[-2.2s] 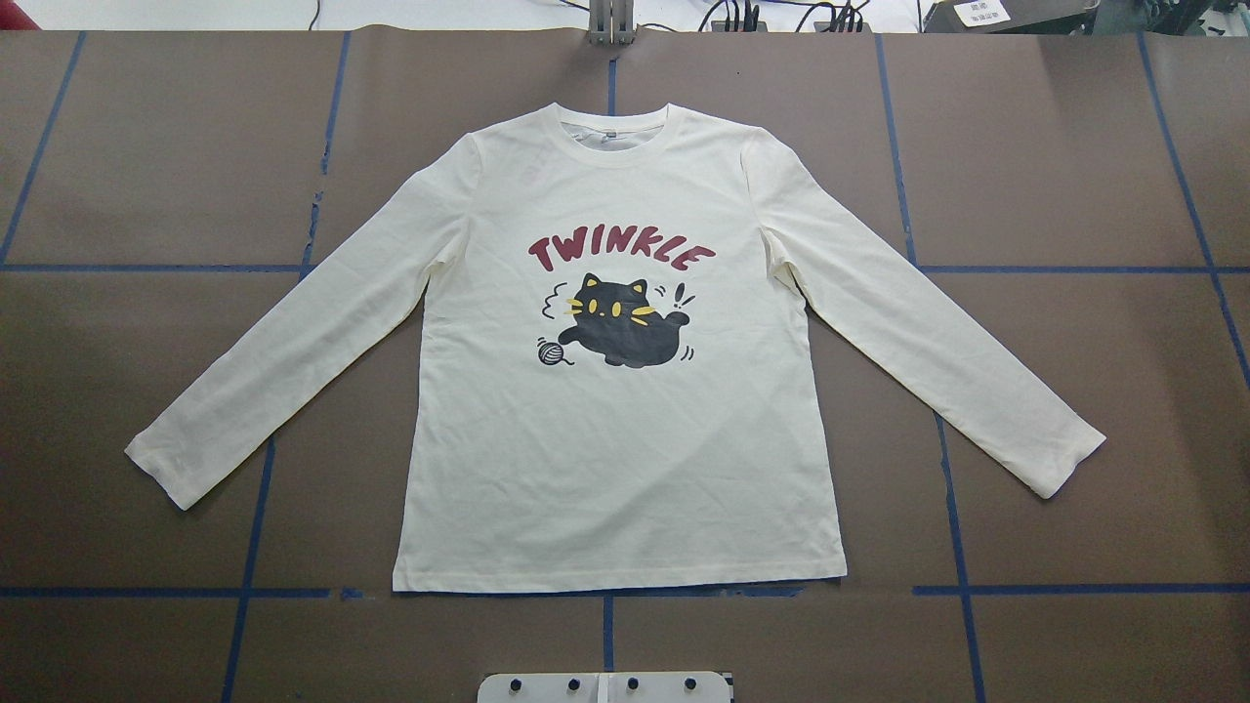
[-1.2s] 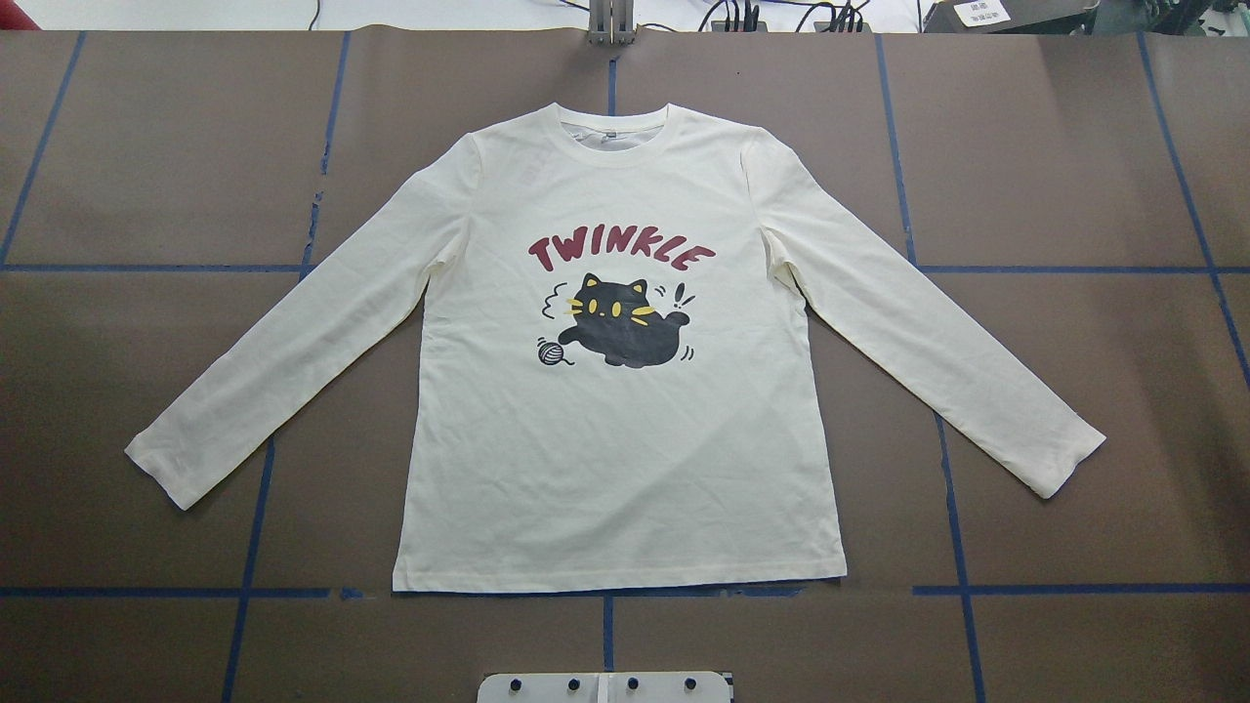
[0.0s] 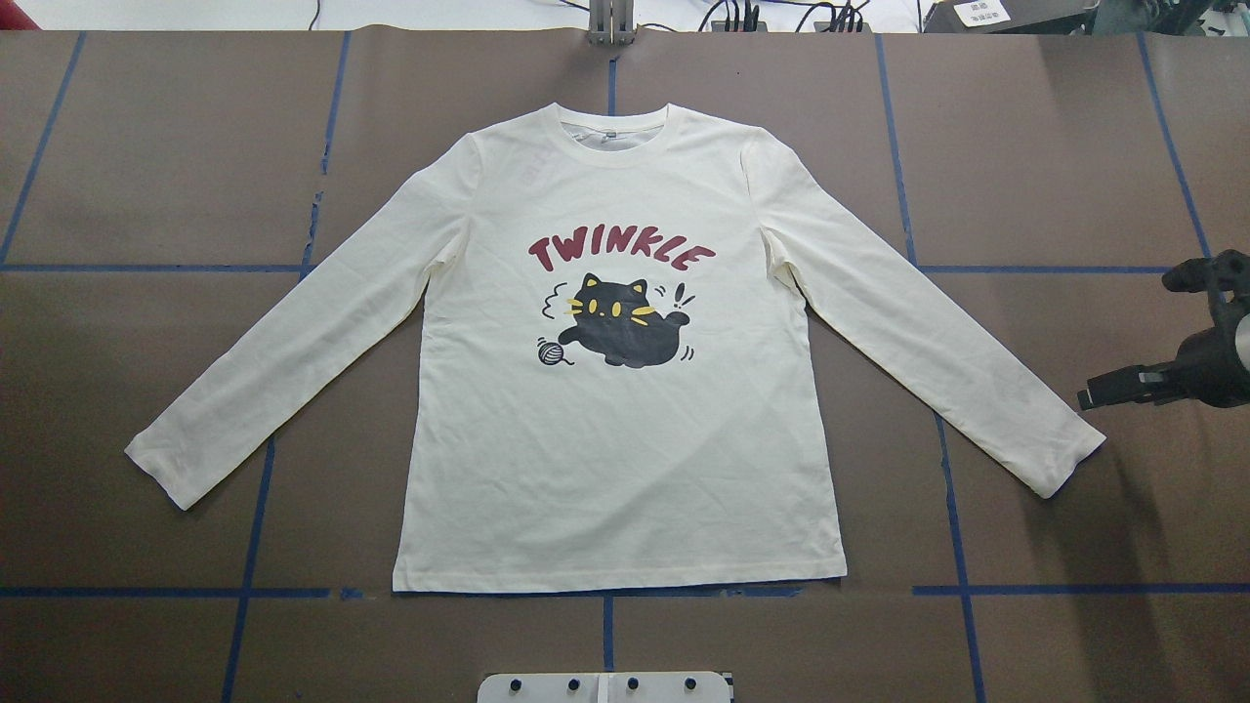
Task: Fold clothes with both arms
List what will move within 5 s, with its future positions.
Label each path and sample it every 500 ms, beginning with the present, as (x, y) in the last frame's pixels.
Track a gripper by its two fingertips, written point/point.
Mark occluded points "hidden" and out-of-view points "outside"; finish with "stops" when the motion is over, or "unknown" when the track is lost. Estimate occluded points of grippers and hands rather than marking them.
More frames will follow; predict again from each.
white long-sleeve shirt: (615, 357) (615, 357) (615, 357) (615, 357) (613, 357) (610, 356) (597, 350) (581, 350) (578, 353) stops
robot's right gripper: (1085, 400)/(1153, 394) (1041, 440)/(1111, 437) (1043, 456)/(1110, 454) (1051, 459)/(1085, 457) (1060, 448)/(1062, 448) (1042, 396)/(1044, 396) (918, 248)/(920, 248) (722, 157)/(724, 157) (505, 187)/(507, 187) (447, 257)/(450, 256) (422, 264)/(478, 254)

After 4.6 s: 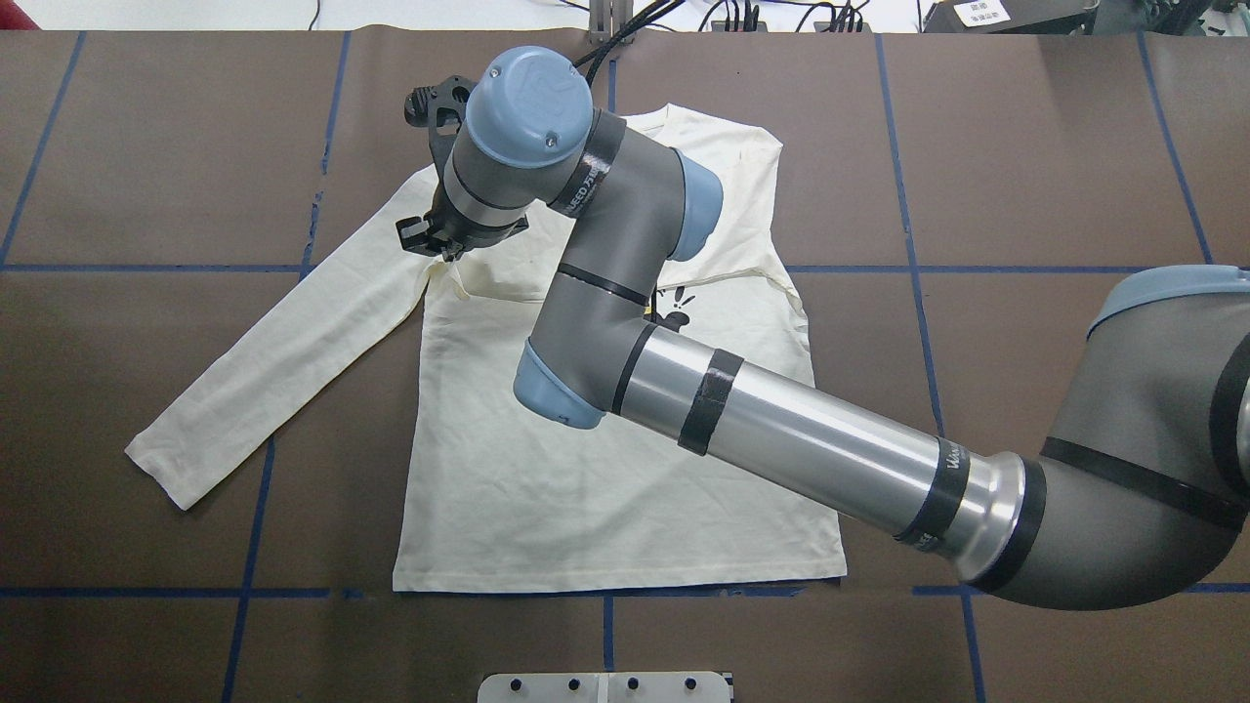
robot's left gripper: outside outside outside/(3, 284) (108, 401)/(181, 370) (132, 460)/(204, 425) (125, 489)/(198, 455) (129, 492)/(194, 463) (144, 487)/(185, 468) (173, 478)/(176, 476) (189, 470)/(191, 469) (243, 366)/(246, 365)
robot's right gripper: (439, 262)/(452, 260) (422, 262)/(495, 250) (541, 210)/(618, 205) (748, 180)/(821, 173) (851, 166)/(921, 158) (856, 162)/(927, 155) (854, 162)/(924, 154) (852, 161)/(923, 153) (853, 162)/(924, 154) (875, 171)/(946, 164) (946, 211)/(1018, 206)

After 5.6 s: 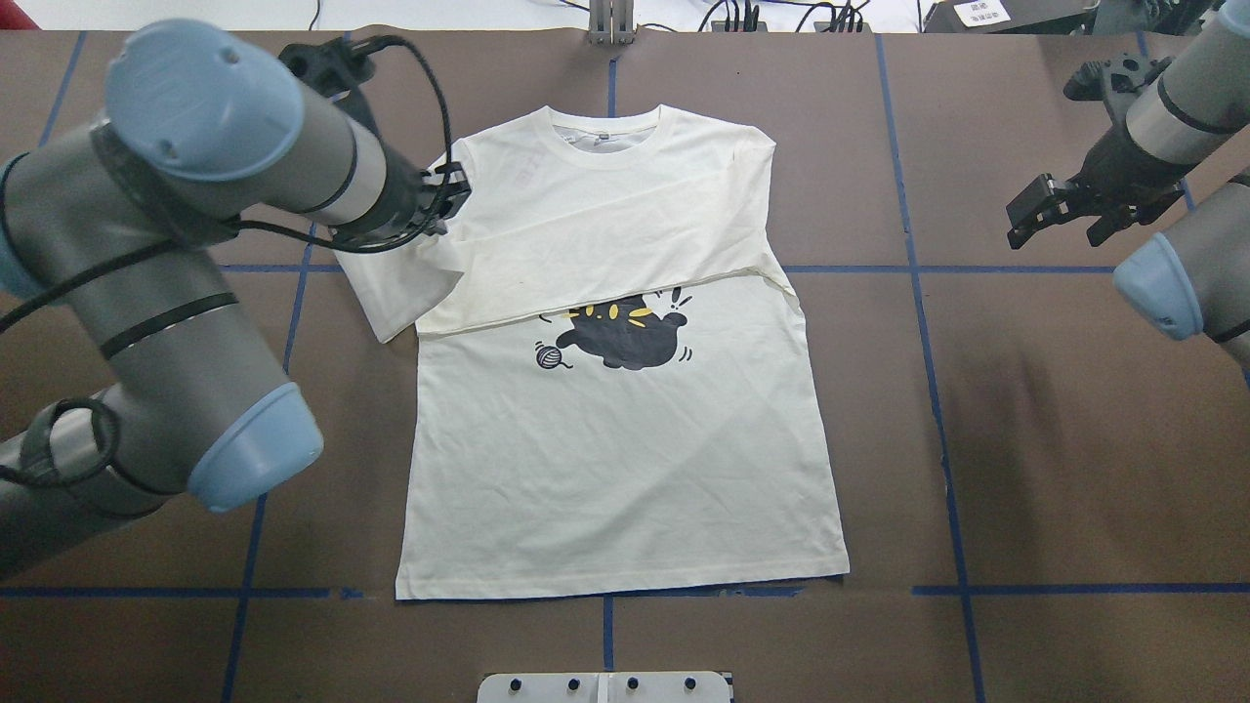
robot's left gripper: (450, 220)/(452, 219) (677, 182)/(680, 181) (749, 255)/(752, 253) (751, 307)/(813, 282) (632, 339)/(706, 324) (461, 353)/(540, 356) (352, 361)/(436, 373) (348, 360)/(433, 372) (350, 359)/(435, 371) (353, 364)/(438, 374) (336, 430)/(417, 422)
robot's right gripper: (1013, 243)/(1087, 239) (1015, 242)/(1089, 239) (1015, 241)/(1089, 239) (1003, 241)/(1077, 241) (928, 277)/(1004, 280) (810, 377)/(887, 384) (794, 518)/(868, 522) (810, 551)/(881, 554) (821, 556)/(855, 558) (835, 557)/(836, 557) (824, 557)/(826, 557)

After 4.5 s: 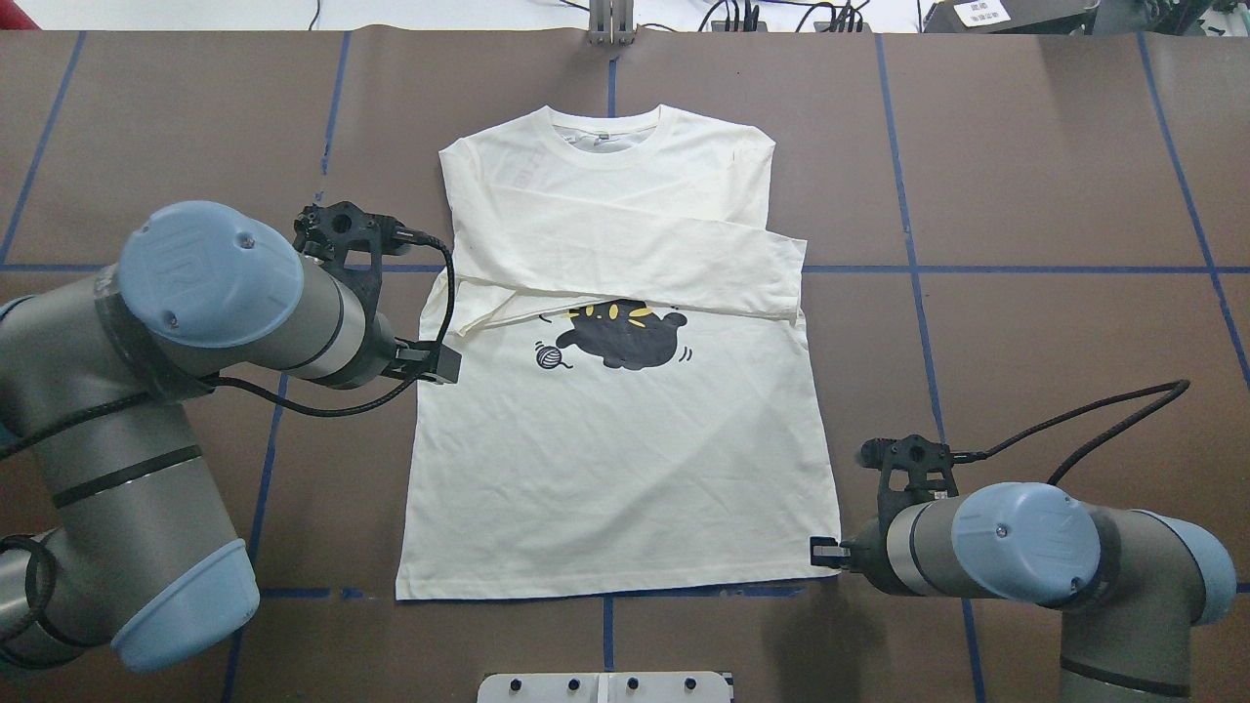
white long-sleeve shirt: (617, 357) (617, 357) (617, 357) (617, 357) (616, 358) (615, 361) (613, 364) (627, 427) (635, 466) (633, 445) (625, 376)
robot's left gripper: (353, 363)/(438, 374) (335, 428)/(417, 420) (365, 561)/(440, 544) (369, 584)/(434, 568) (376, 584)/(428, 571) (405, 579)/(408, 578) (403, 578)/(406, 577) (391, 609)/(393, 609) (390, 676)/(393, 676) (390, 583)/(392, 582) (387, 428)/(389, 427)
robot's right gripper: (835, 557)/(836, 557) (825, 557)/(826, 557) (819, 553)/(820, 553) (817, 547)/(819, 547) (815, 546)/(817, 546) (819, 542)/(821, 543) (836, 533)/(838, 533) (878, 588)/(880, 588) (899, 644)/(901, 644) (862, 532)/(864, 532) (835, 364)/(837, 365)

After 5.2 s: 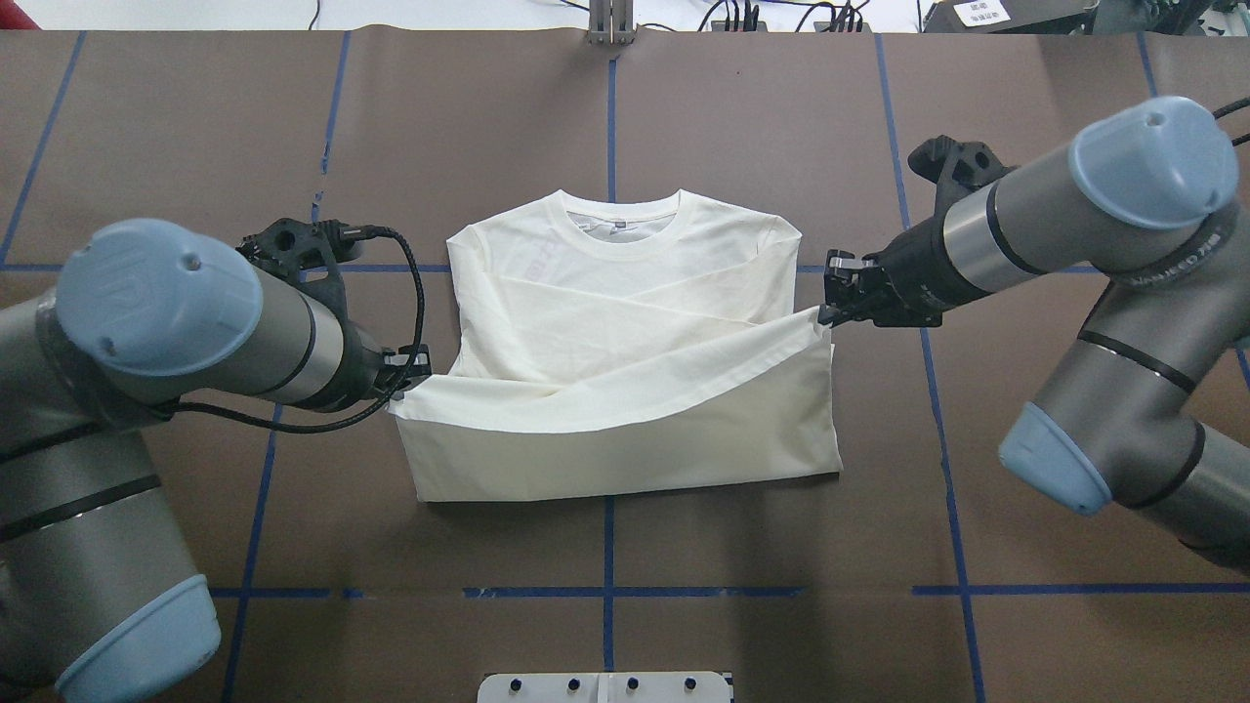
white long-sleeve shirt: (623, 351) (619, 330) (626, 315) (625, 312) (626, 313) (627, 314) (627, 314) (627, 314) (627, 314) (627, 314) (659, 344)
robot's left gripper: (395, 383)/(398, 382) (397, 280)/(400, 280) (421, 230)/(423, 230) (427, 219)/(429, 219) (418, 222)/(443, 216) (394, 223)/(466, 206) (404, 240)/(480, 221) stops
robot's right gripper: (821, 312)/(823, 313) (814, 226)/(816, 227) (824, 185)/(825, 185) (807, 176)/(808, 177) (806, 187)/(813, 189) (796, 215)/(850, 232) (792, 323)/(859, 337) (781, 371)/(846, 381) (814, 388)/(845, 393) (829, 394)/(829, 394) (855, 450)/(855, 450)

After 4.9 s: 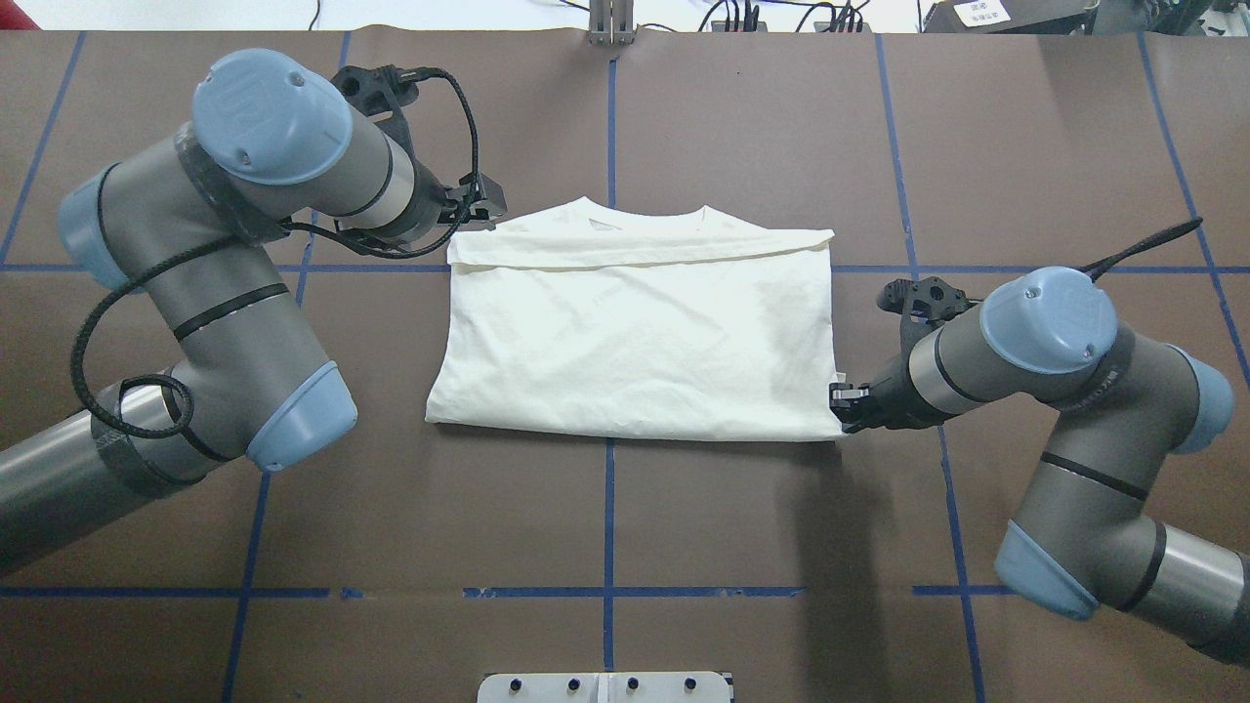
white long-sleeve shirt: (643, 326) (718, 418) (760, 504) (760, 504) (760, 504) (760, 504) (760, 504) (758, 500) (735, 485) (677, 423) (638, 366)
robot's left gripper: (411, 243)/(487, 222) (412, 243)/(489, 222) (417, 247)/(493, 226) (467, 356)/(541, 329) (503, 473)/(567, 437) (501, 469)/(556, 436) (504, 457)/(545, 432) (521, 433)/(522, 432) (495, 359)/(497, 358) (495, 254)/(497, 254) (514, 175)/(515, 174)
robot's right gripper: (847, 428)/(847, 428) (882, 589)/(882, 589) outside (827, 596)/(888, 605) (808, 420)/(882, 446) (796, 391)/(868, 418) stops

